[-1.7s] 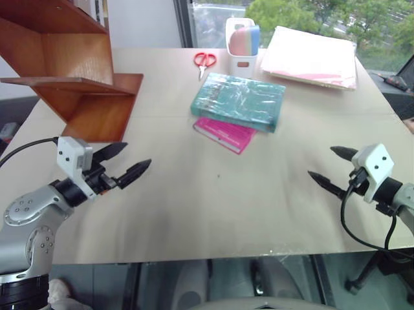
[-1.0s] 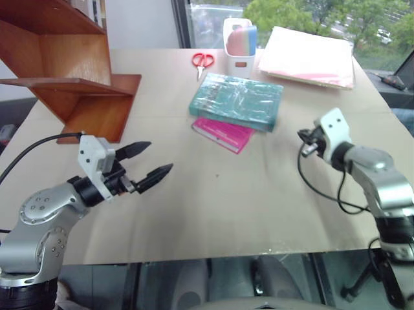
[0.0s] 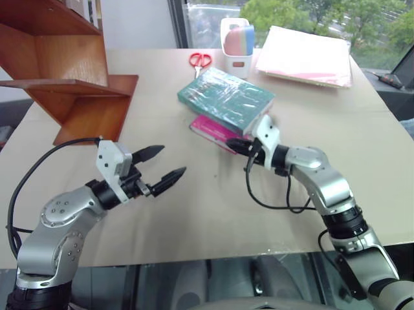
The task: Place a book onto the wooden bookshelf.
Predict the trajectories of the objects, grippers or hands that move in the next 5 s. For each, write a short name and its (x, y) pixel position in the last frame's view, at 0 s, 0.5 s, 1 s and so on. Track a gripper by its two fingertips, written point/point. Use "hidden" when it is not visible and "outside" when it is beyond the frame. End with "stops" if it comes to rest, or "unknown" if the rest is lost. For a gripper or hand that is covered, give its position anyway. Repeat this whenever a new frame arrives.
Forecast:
teal plastic-wrapped book: (226, 100) (221, 104) (217, 107) (214, 109) (213, 109) (211, 110) (209, 111) (208, 110) (209, 111) (212, 115) (214, 119)
left gripper: (165, 146)/(187, 167) (166, 147)/(188, 167) (167, 149)/(190, 166) (168, 149)/(191, 166) (168, 148)/(191, 165) (168, 147)/(191, 163) (168, 145)/(191, 160) (165, 143)/(189, 159) stops
right gripper: (228, 140)/(226, 143) (219, 132)/(218, 135) (211, 125)/(210, 127) (212, 116)/(210, 118) (223, 114)/(222, 117) (231, 109)/(230, 112) (235, 98)/(233, 101) (242, 91)/(240, 93) (244, 93)/(242, 95) (236, 108)/(235, 111) (229, 124)/(228, 127)

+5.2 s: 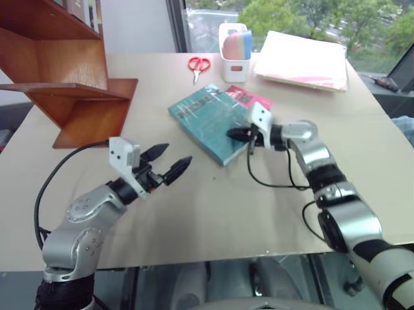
teal plastic-wrapped book: (217, 122) (219, 121) (221, 121) (221, 121) (223, 120) (208, 92) (195, 37) (187, 14) (129, 53) (71, 67) (67, 71)
left gripper: (169, 144)/(192, 156) (181, 141)/(193, 148) (192, 138)/(194, 139) (206, 125)/(204, 140) (207, 127)/(206, 137) (193, 106)/(192, 112) (178, 46)/(177, 52) (152, 13)/(152, 21) (101, 44)/(101, 55) (44, 60)/(44, 72) (59, 63)/(62, 79)
right gripper: (228, 132)/(226, 134) (261, 140)/(250, 157) (294, 148)/(274, 180) (296, 142)/(273, 174) (295, 138)/(271, 171) (277, 121)/(254, 153) (263, 110)/(242, 144) (257, 106)/(237, 139) (255, 105)/(235, 139) (243, 84)/(225, 124) (226, 59)/(205, 100)

